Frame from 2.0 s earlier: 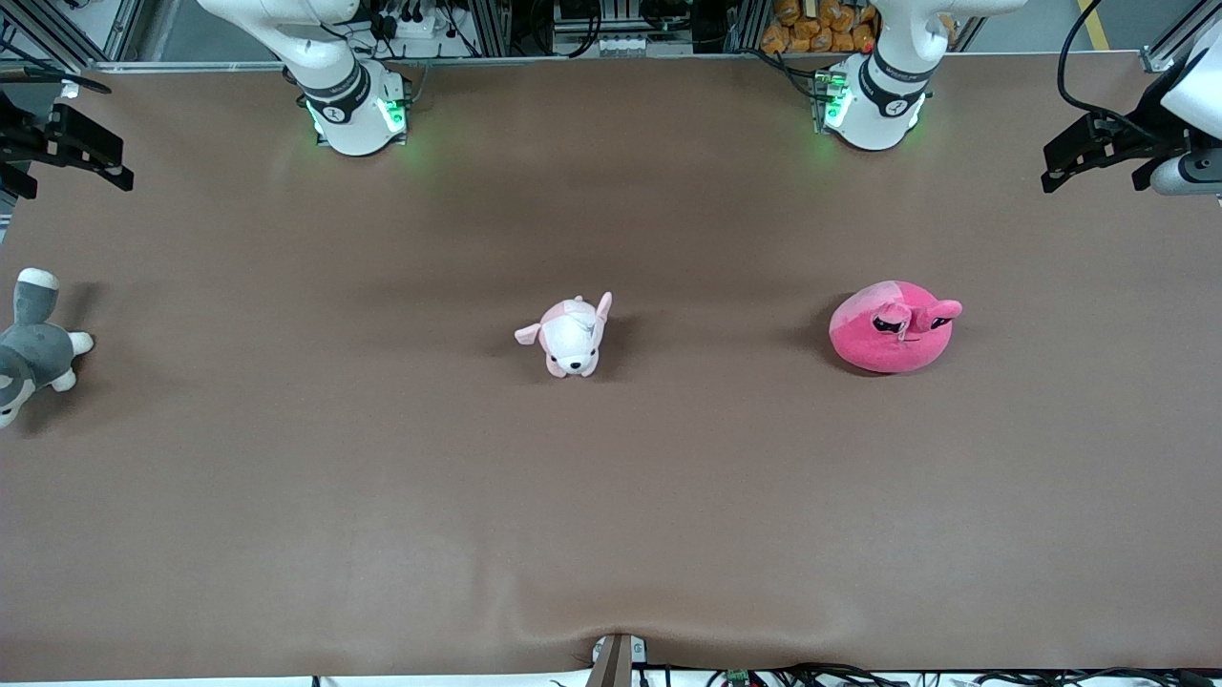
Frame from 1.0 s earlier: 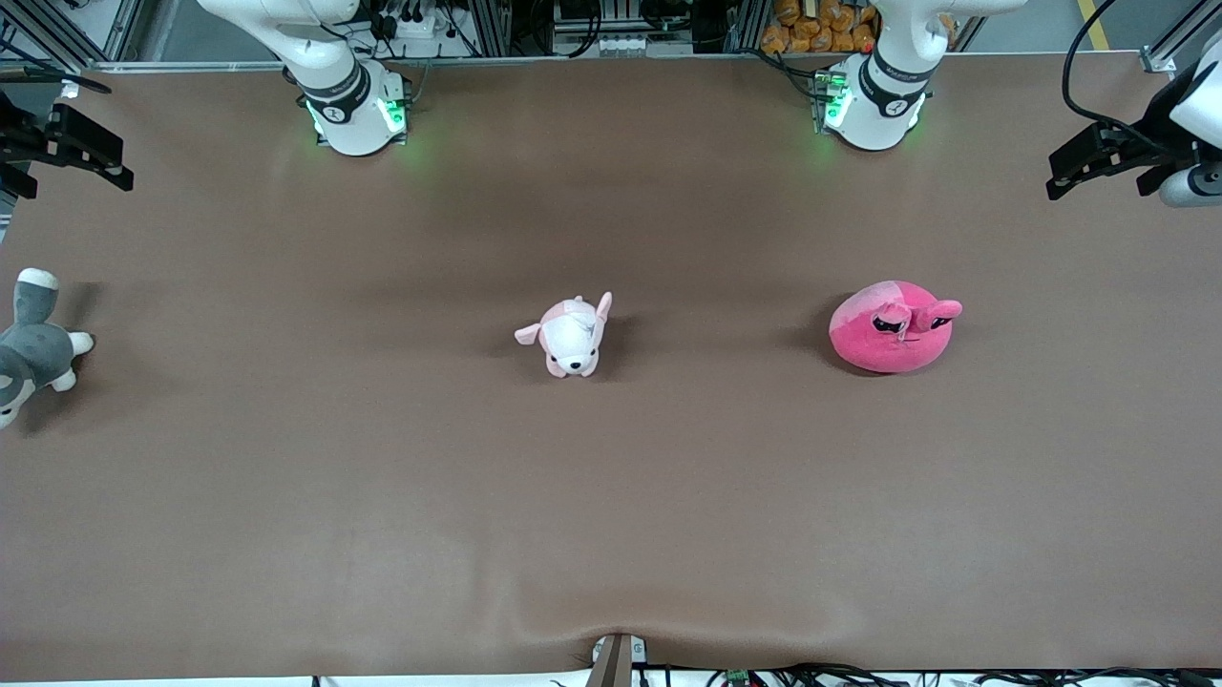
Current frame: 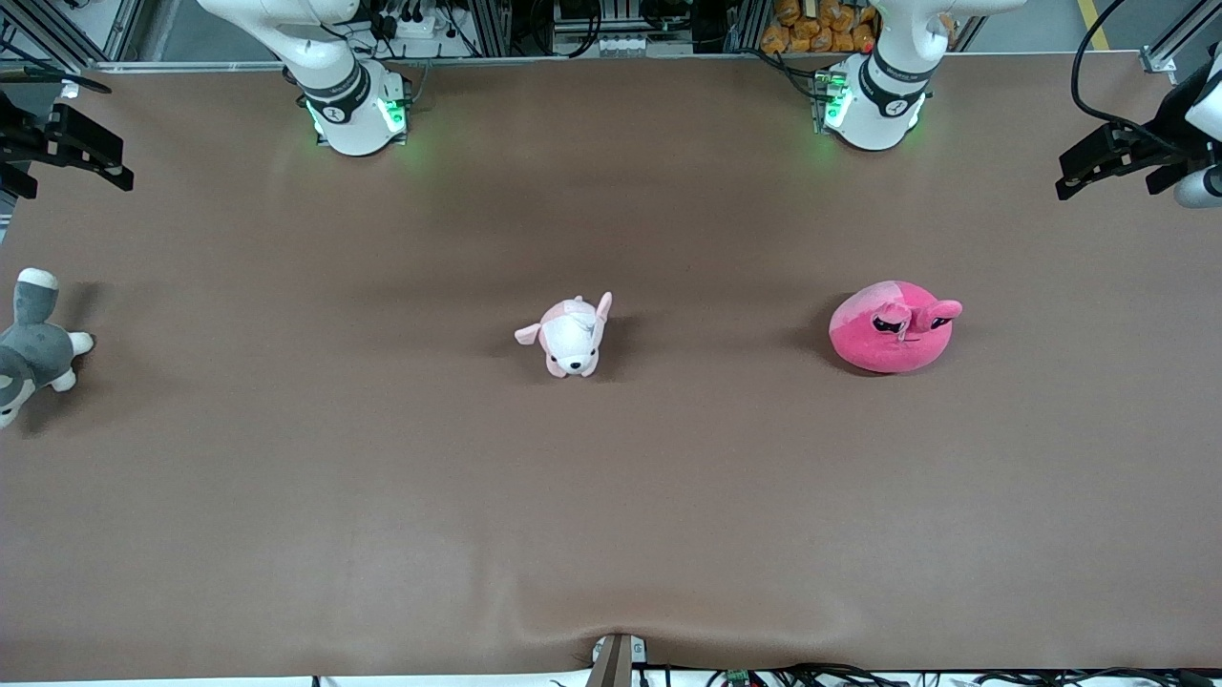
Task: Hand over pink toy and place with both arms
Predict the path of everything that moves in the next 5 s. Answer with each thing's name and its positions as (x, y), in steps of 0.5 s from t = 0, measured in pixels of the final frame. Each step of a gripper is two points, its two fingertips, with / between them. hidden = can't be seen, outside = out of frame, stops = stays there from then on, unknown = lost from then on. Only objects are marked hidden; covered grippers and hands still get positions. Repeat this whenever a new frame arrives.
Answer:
robot's left gripper: (1065, 198)/(1150, 189) (1064, 197)/(1149, 189) (1059, 201)/(1143, 192) (1009, 273)/(1076, 245) (980, 320)/(1016, 267) (955, 339)/(963, 278) (951, 326)/(950, 267) (952, 330)/(949, 272) (948, 335)/(944, 279) (949, 335)/(944, 280) (932, 325)/(929, 293)

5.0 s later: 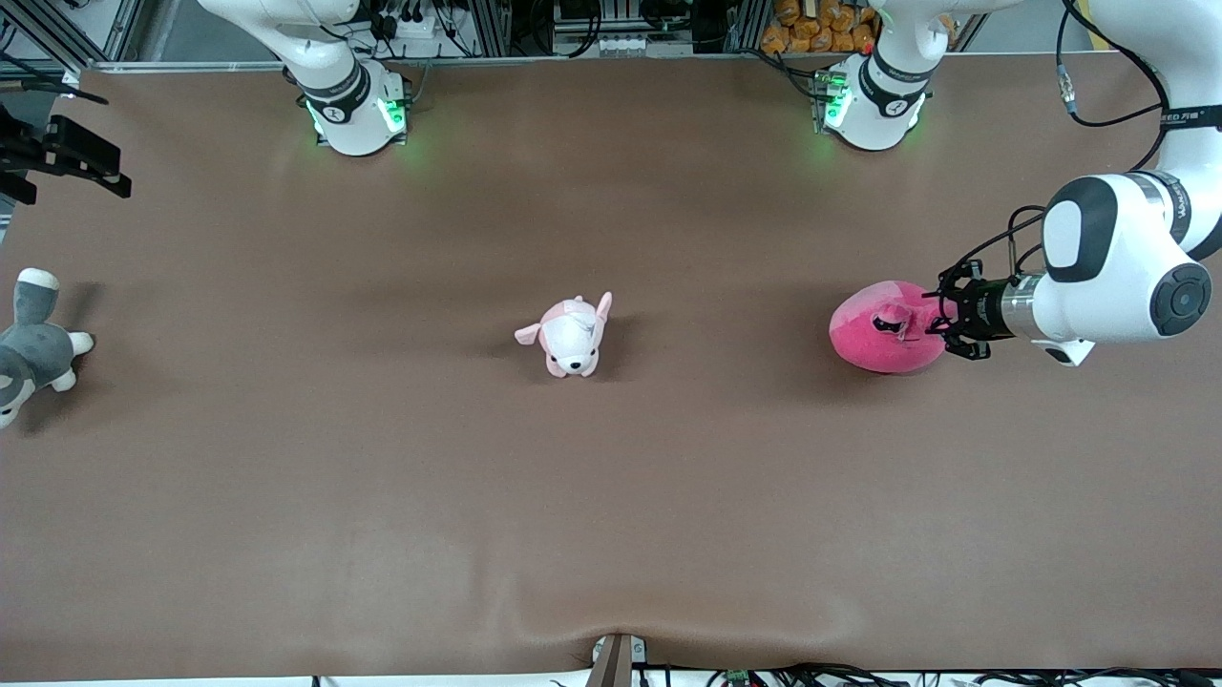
bright pink round plush toy: (892, 326) (893, 328) (908, 345) (877, 322) (758, 298) (661, 298) (628, 304) (625, 306) (607, 315) (533, 345) (410, 361)
robot's left gripper: (933, 327)/(929, 291) (938, 323)/(937, 314) (944, 322)/(943, 315) (919, 291)/(919, 283) (786, 265)/(785, 257) (672, 262)/(670, 254) (639, 262)/(637, 254) (638, 262)/(637, 254) (644, 271)/(642, 259) (729, 300)/(730, 240) (859, 289)/(897, 231)
robot's right gripper: (38, 196)/(126, 190) (35, 204)/(120, 200) (99, 210)/(170, 217) (261, 206)/(315, 242) (426, 221)/(450, 281) (556, 238)/(557, 305) (583, 245)/(585, 302) (582, 276)/(582, 288) (573, 285)/(573, 295) (493, 317)/(491, 327) (344, 346)/(343, 357)

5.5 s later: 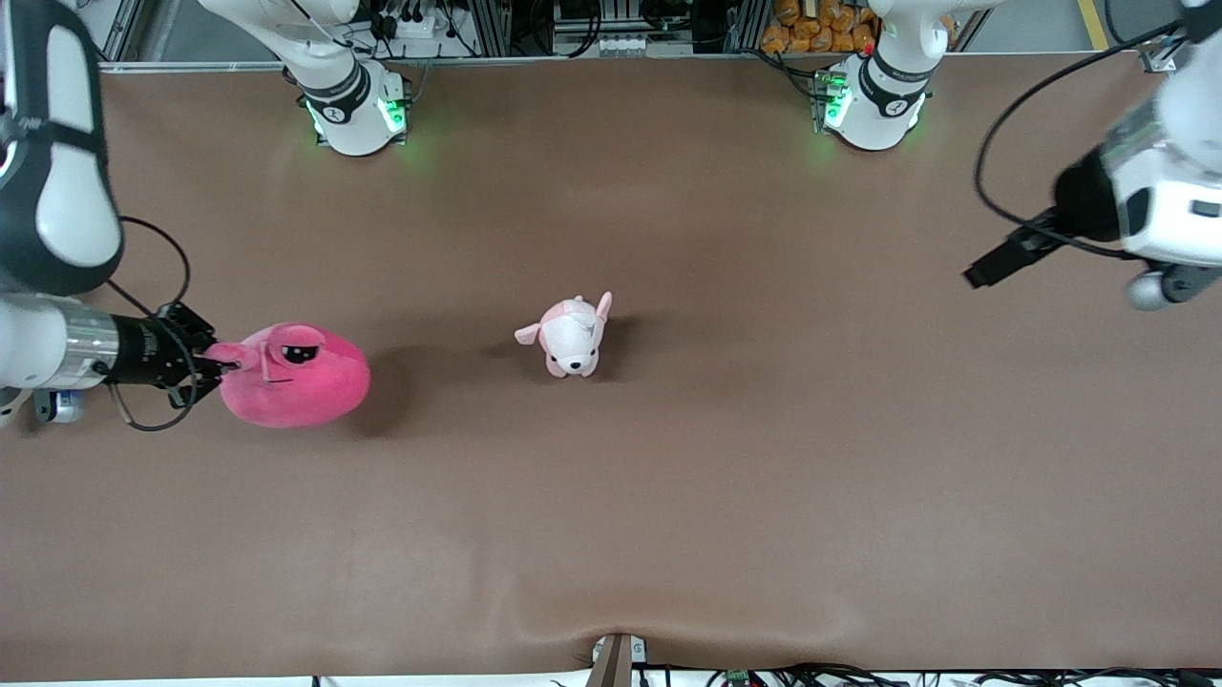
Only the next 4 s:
bright pink round plush toy: (292, 376) (262, 361) (278, 352) stops
robot's left gripper: (977, 282)/(1035, 240) (1021, 273)/(1094, 249) (1003, 219)/(1079, 204) (1009, 199)/(1086, 189) (1022, 199)/(1099, 187) (1043, 199)/(1121, 185) (1048, 194)/(1127, 180) (1051, 190)/(1132, 179) (1072, 191)/(1155, 179)
robot's right gripper: (237, 355)/(238, 364) (212, 345)/(213, 353) (221, 331)/(226, 349) (139, 302)/(160, 360) (129, 242)/(169, 298) (101, 176)/(183, 197) (61, 177)/(148, 177) (75, 161)/(162, 160) (56, 159)/(146, 158)

